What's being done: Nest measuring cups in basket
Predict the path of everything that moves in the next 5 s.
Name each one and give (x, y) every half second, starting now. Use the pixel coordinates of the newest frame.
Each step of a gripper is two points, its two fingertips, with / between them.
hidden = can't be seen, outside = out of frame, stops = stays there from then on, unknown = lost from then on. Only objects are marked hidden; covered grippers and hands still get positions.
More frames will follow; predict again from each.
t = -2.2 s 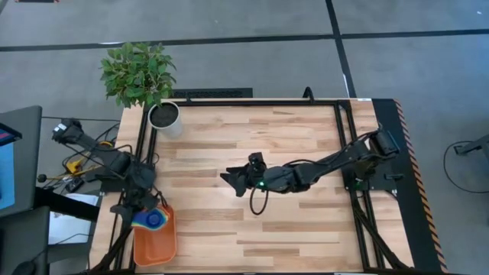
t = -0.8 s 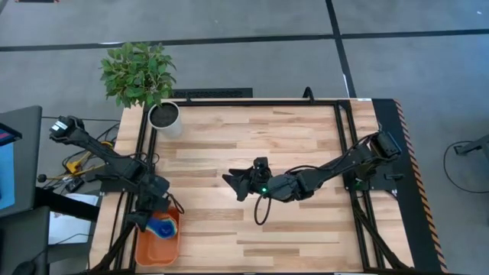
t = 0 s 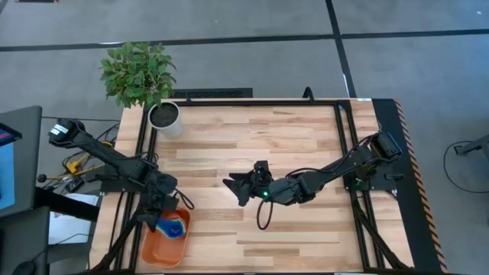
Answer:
stack of colorful measuring cups: (171, 227) (160, 233) (162, 238) stops
robot's left gripper: (156, 231)/(155, 233) (150, 232)/(146, 236) (145, 231)/(141, 235) (142, 218)/(137, 226) (191, 186)/(187, 195) (196, 143)/(196, 144) (189, 140)/(189, 140) (199, 143)/(199, 143) (204, 135)/(204, 135) (196, 130)/(196, 130) (205, 146)/(205, 146)
robot's right gripper: (223, 179)/(229, 174) (223, 179)/(229, 174) (223, 180)/(229, 175) (223, 181)/(229, 176) (231, 172)/(236, 163) (253, 160)/(254, 160) (256, 137)/(256, 137) (284, 140)/(284, 140) (302, 139)/(302, 139) (310, 138)/(310, 138) (314, 141)/(314, 140)

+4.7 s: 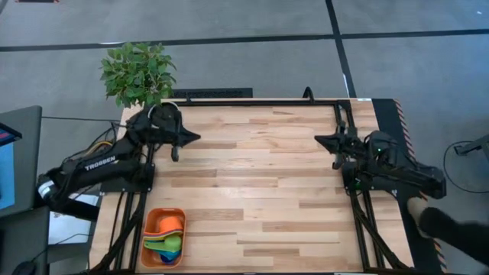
robot's left gripper: (199, 135)/(199, 135) (198, 146)/(198, 146) (190, 151)/(190, 151) (192, 158)/(192, 158) (192, 158)/(192, 158) (192, 162)/(192, 162) (192, 166)/(192, 166) (192, 171)/(192, 171) stops
robot's right gripper: (315, 137)/(315, 137) (314, 143)/(314, 143) (314, 147)/(314, 147) (314, 156)/(314, 155) (309, 157)/(309, 156) (309, 160)/(309, 160) (308, 166)/(307, 166) stops

